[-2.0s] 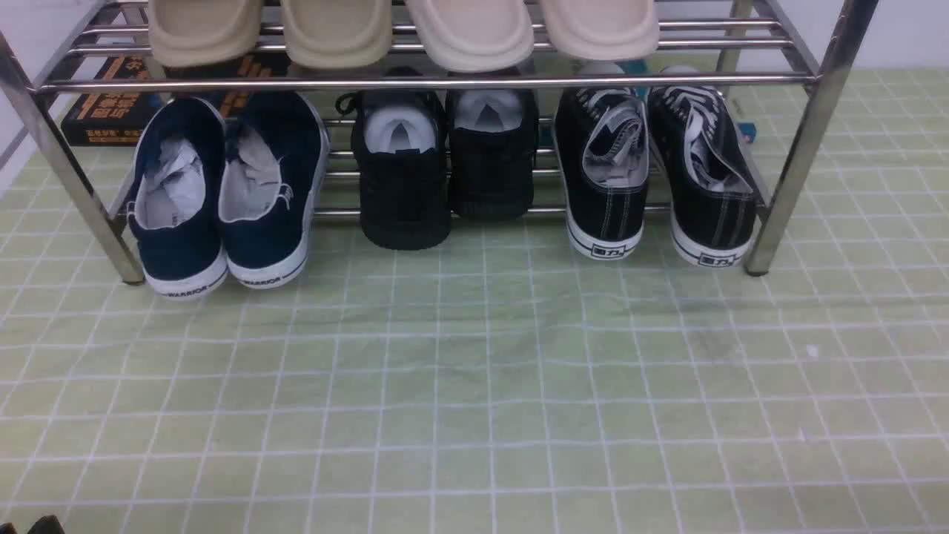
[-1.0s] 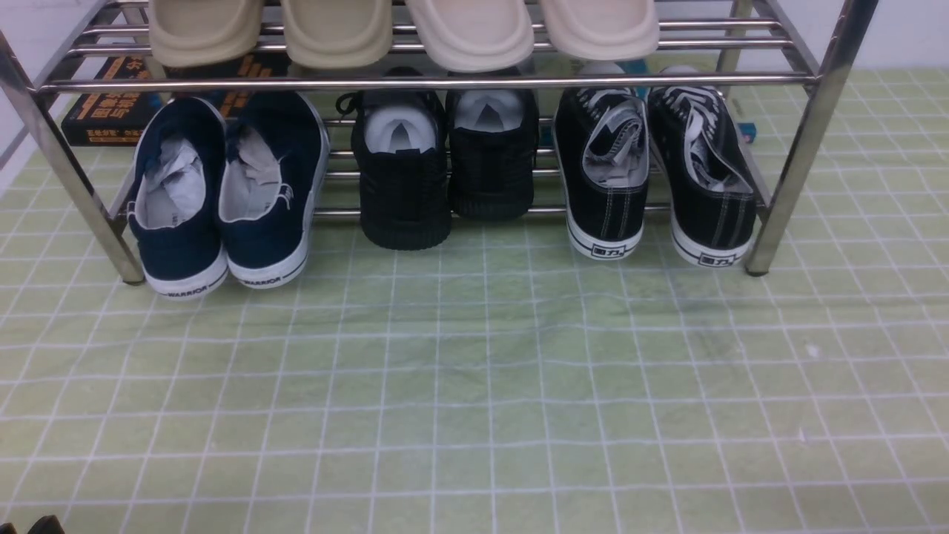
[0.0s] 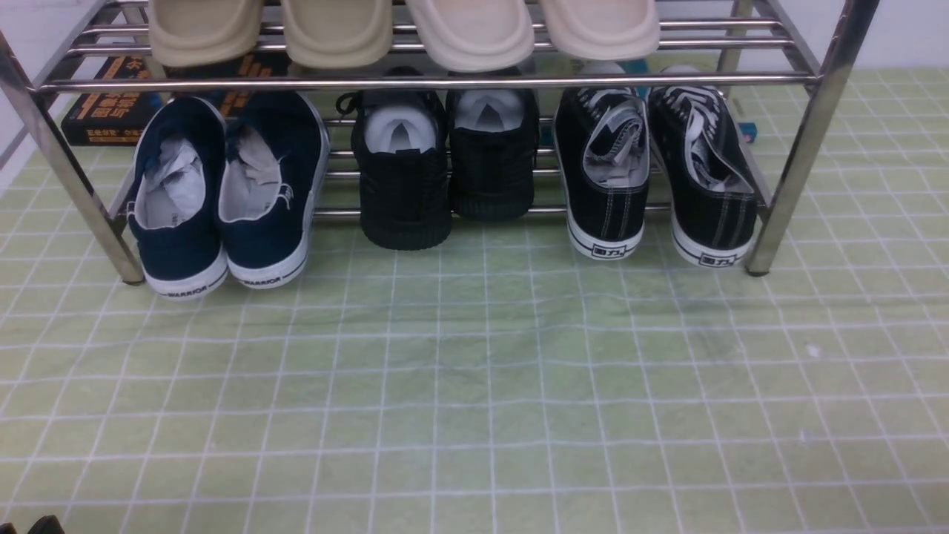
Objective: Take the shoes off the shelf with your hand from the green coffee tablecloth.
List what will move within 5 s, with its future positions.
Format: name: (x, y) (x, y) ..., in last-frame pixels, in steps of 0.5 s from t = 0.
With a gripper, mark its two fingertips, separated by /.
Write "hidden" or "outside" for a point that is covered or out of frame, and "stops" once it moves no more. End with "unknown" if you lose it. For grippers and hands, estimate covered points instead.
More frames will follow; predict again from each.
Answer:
black canvas sneaker with white laces: (701, 169) (701, 169) (701, 169) (701, 169) (701, 169) (718, 180) (724, 226) (694, 317) (665, 391) (642, 395) (633, 406)
robot's right gripper: outside outside (812, 456)/(815, 455) (700, 195)/(740, 184) (659, 187)/(696, 174) (682, 194)/(686, 192) (765, 204)/(767, 204) (815, 382)/(818, 381) (641, 405)/(645, 404) (618, 418)/(623, 417) (581, 456)/(610, 455)

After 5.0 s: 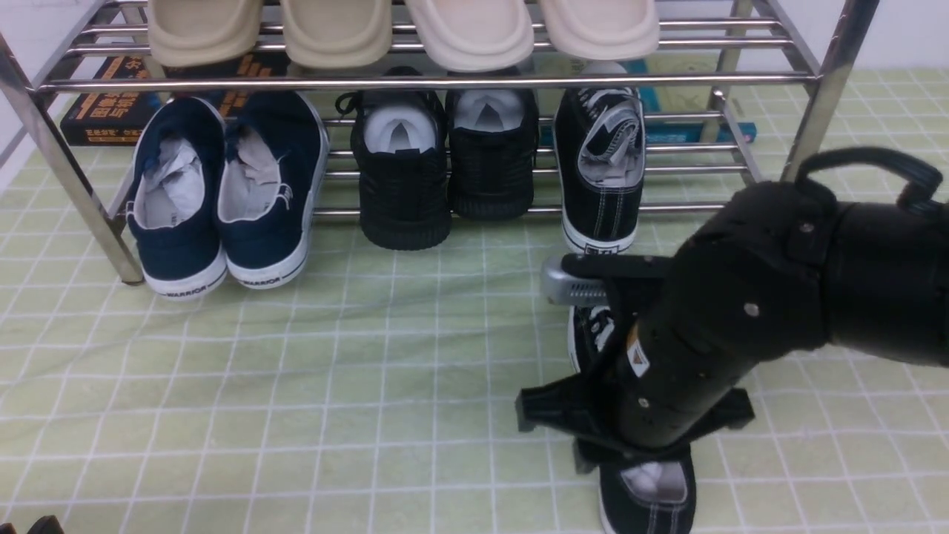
black canvas sneaker with white laces: (602, 165) (602, 165) (601, 166) (627, 189) (692, 244) (758, 298) (620, 367) (531, 376) (497, 371) (502, 360) (515, 344)
robot's right gripper: (581, 456)/(610, 455) (554, 287)/(608, 271) (571, 172)/(616, 165) (568, 189)/(592, 184) (645, 164)/(647, 163) (750, 250)/(752, 250) (556, 383)/(559, 382) (467, 372)/(470, 371) (483, 357)/(486, 356) (480, 375)/(483, 373) (487, 360)/(491, 358)

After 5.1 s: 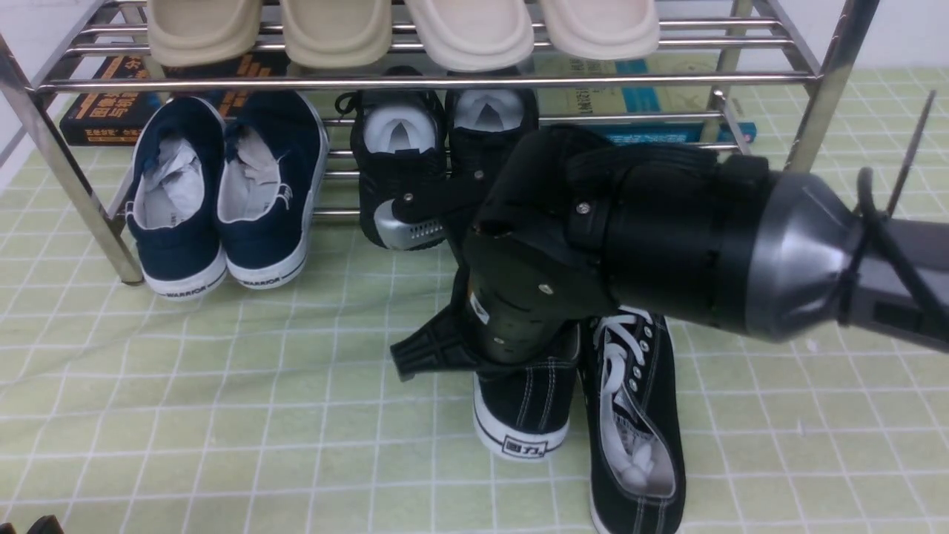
black canvas sneaker with white laces: (517, 341) (522, 367) (523, 383) stops
robot's right gripper: (489, 355)/(494, 353) (480, 389)/(508, 381) (473, 320)/(505, 295) (810, 212)/(810, 212) (827, 426)/(827, 425) (780, 502)/(780, 500) (778, 532)/(779, 529) (937, 499)/(941, 495) outside outside outside

